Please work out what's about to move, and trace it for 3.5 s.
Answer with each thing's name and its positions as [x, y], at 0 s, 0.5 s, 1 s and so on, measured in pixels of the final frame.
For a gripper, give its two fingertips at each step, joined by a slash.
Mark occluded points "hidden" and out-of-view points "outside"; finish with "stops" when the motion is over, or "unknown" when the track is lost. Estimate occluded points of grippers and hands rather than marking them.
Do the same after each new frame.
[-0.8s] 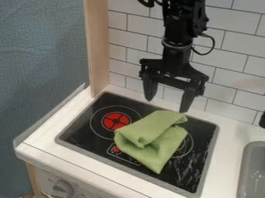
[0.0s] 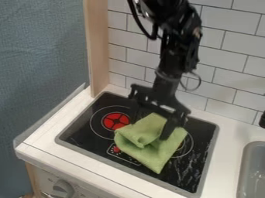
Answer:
green cloth: [152, 139] [152, 139] [151, 140] [149, 138] [139, 131] [128, 125] [124, 126] [123, 128]
black robot gripper: [132, 124]/[162, 139] [135, 133]/[160, 148] [145, 137]/[152, 143] [141, 131]/[148, 135] [116, 118]/[123, 120] [93, 106]/[100, 108] [79, 108]/[94, 111] [67, 111]/[95, 118]

